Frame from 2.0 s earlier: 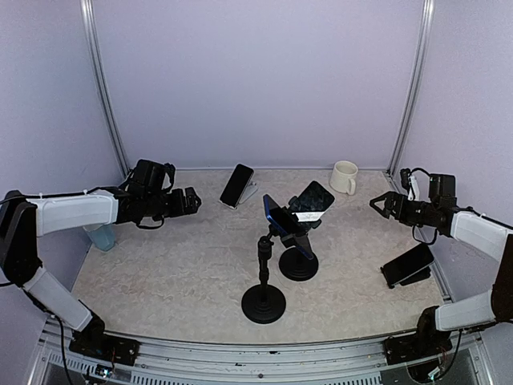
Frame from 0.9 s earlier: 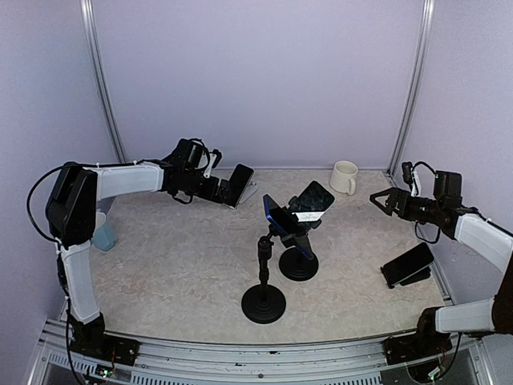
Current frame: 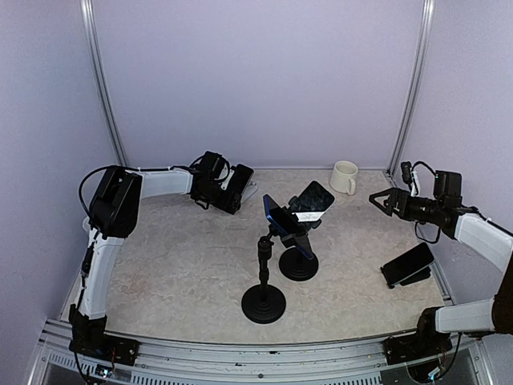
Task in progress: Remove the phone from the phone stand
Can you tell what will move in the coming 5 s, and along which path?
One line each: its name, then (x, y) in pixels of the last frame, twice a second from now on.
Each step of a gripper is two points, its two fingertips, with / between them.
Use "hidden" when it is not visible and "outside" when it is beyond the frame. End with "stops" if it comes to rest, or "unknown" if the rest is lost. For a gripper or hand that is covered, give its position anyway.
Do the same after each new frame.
small black phone: (236, 186) (236, 186) (235, 187) (211, 191) (181, 196) (172, 200) (169, 201) (169, 201) (169, 201) (169, 199) (165, 187)
white folding phone stand: (241, 194) (241, 194) (240, 195) (216, 199) (184, 204) (174, 207) stops
robot's left gripper: (217, 199)/(239, 208) (220, 200)/(240, 209) (220, 202)/(237, 209) (196, 207)/(214, 211) (167, 214)/(186, 216) (158, 220)/(178, 221) (154, 200)/(180, 199) (156, 200)/(182, 200) (159, 202)/(179, 202) (159, 199)/(179, 200) (155, 185)/(175, 186)

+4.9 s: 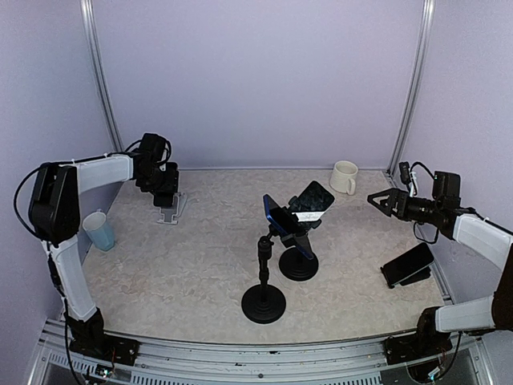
small black phone: (167, 185) (153, 202) (154, 232) (159, 246) stops
robot's left gripper: (156, 186)/(176, 187) (143, 200)/(165, 200) (142, 240)/(164, 239) (148, 246)/(170, 245) (148, 249)/(169, 249) (144, 248)/(173, 248) (147, 231)/(176, 230) (151, 212)/(180, 211) (159, 208)/(188, 207) (162, 209)/(191, 208) (166, 211)/(195, 212)
robot's right gripper: (369, 198)/(381, 203) (369, 196)/(380, 201) (369, 195)/(379, 200) (368, 196)/(379, 203) (368, 196)/(379, 202) (366, 197)/(377, 202) (360, 200)/(370, 205) (349, 213)/(355, 214) (328, 226)/(336, 229) (318, 221)/(326, 226) (312, 221)/(318, 226)

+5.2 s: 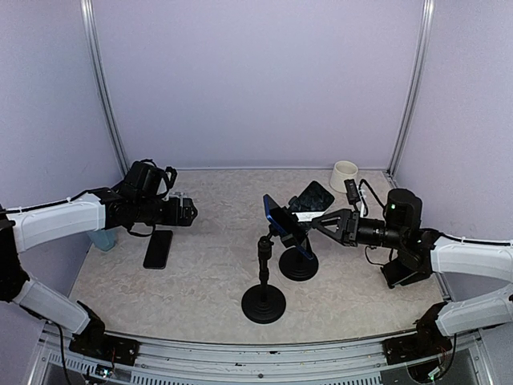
black phone with silver edge: (309, 207) (308, 207) (306, 206) (299, 202) (286, 195) (272, 187) (264, 184) stops
black phone stand with slim pole: (301, 242) (300, 242) (300, 242) (298, 239) (291, 230) (279, 219) (272, 216) stops
robot's left gripper: (167, 212)/(196, 213) (173, 213)/(202, 214) (176, 212)/(205, 213) (180, 210)/(208, 212) (182, 202)/(211, 205) (195, 187)/(223, 192) (239, 190)/(267, 205) (242, 192)/(269, 209) (243, 193)/(264, 206) stops
robot's right gripper: (312, 222)/(317, 227) (311, 225)/(315, 229) (311, 224)/(313, 226) (306, 218)/(308, 220) (294, 207)/(296, 209) (279, 196)/(281, 197) (271, 193)/(273, 195) stops

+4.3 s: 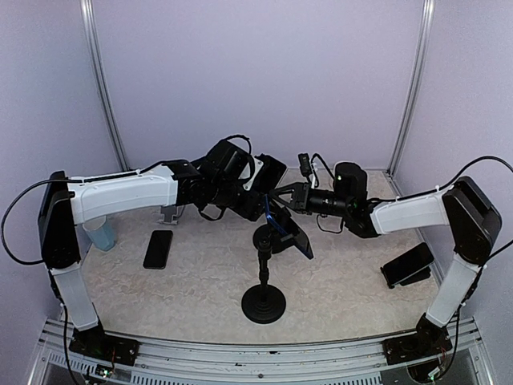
black phone with silver edge: (263, 184) (262, 184) (260, 184) (260, 184) (266, 181) (251, 150) (209, 187) (200, 218) (201, 239) (205, 250) (209, 253)
robot's left gripper: (243, 194)/(264, 206) (243, 196)/(263, 206) (243, 195)/(262, 205) (244, 195)/(261, 202) (253, 196)/(269, 203) (245, 173)/(262, 178) (200, 191)/(222, 191) (182, 239)/(206, 238) (187, 253)/(211, 252) (189, 265)/(213, 266) (192, 266)/(216, 267)

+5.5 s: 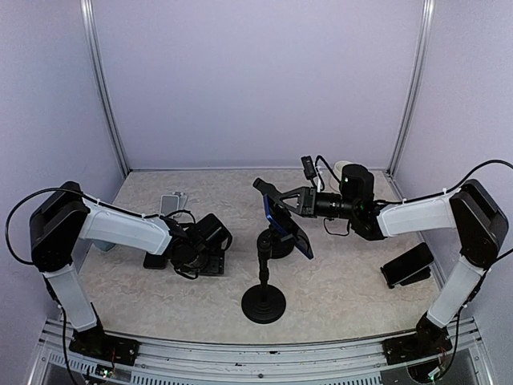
black phone stand with slim pole: (273, 220) (273, 220) (273, 220) (273, 220) (273, 220) (273, 220) (273, 220) (273, 218) (272, 214) (262, 205) (238, 194)
robot's left gripper: (196, 264)/(220, 265) (196, 262)/(226, 263) (202, 234)/(234, 236) (221, 192)/(248, 195) (238, 173)/(261, 176) (241, 176)/(259, 181) (251, 179)/(264, 184) (260, 181)/(262, 182) (254, 175)/(257, 176) (240, 166)/(243, 166) (215, 157)/(218, 158)
robot's right gripper: (276, 199)/(278, 200) (276, 199)/(278, 200) (277, 199)/(278, 200) (277, 200)/(278, 201) (277, 200)/(278, 201) (278, 199)/(279, 200) (277, 199)/(279, 200) (279, 198)/(280, 199) (279, 193)/(286, 197) (282, 192)/(291, 197) (284, 192)/(292, 196)

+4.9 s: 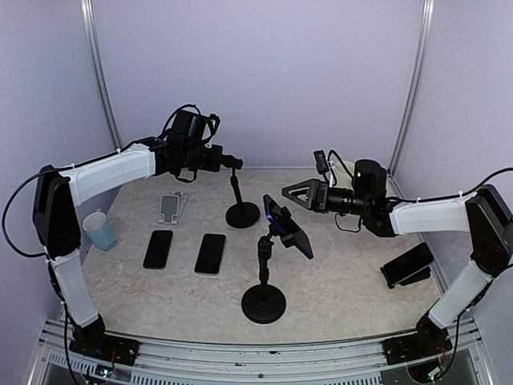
black phone stand with slim pole: (239, 194) (229, 192) (219, 191) stops
black phone stand with jointed pole: (268, 273) (268, 273) (268, 273) (268, 273) (268, 273) (268, 273) (268, 273) (268, 273) (268, 273) (269, 270) (276, 258)
blue phone: (288, 227) (288, 227) (288, 227) (288, 227) (288, 227) (288, 227) (288, 227) (288, 227) (288, 227) (290, 225) (297, 219)
robot's left gripper: (217, 157)/(219, 158) (204, 155)/(207, 156) (198, 155)/(201, 155) (192, 147)/(208, 149) (181, 134)/(212, 136) (188, 177)/(221, 185) (181, 231)/(213, 240) (204, 286)/(235, 304) (221, 311)/(249, 332) (229, 302)/(258, 321) (227, 286)/(255, 301)
robot's right gripper: (284, 192)/(292, 196) (284, 192)/(293, 196) (284, 191)/(292, 196) (284, 193)/(292, 197) (288, 191)/(297, 195) (300, 185)/(309, 189) (306, 200)/(314, 204) (307, 199)/(315, 203) (308, 202)/(316, 205) (310, 201)/(318, 204) (312, 200)/(320, 203)

